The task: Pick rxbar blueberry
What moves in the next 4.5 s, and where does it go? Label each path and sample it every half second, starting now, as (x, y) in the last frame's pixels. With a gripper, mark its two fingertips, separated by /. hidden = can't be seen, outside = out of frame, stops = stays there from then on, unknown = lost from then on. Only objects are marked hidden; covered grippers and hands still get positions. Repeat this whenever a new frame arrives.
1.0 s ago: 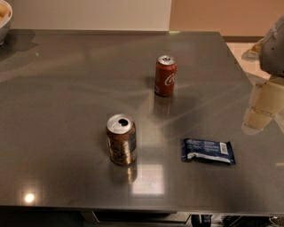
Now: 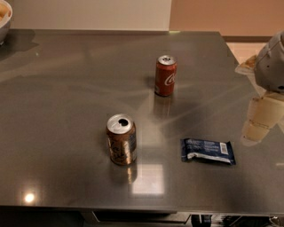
blue rxbar snack bar: (208, 151) (208, 151) (208, 151) (208, 151) (208, 151) (208, 152) (211, 156) (212, 142) (214, 129) (213, 121)
robot gripper: (237, 70)/(248, 143) (226, 93)/(241, 163) (213, 111)/(231, 181) (207, 121)/(226, 189) (203, 133)/(217, 187) (203, 139)/(209, 169) (205, 143)/(209, 162) (206, 129)/(211, 148) (207, 116)/(212, 134) (206, 107)/(212, 126)

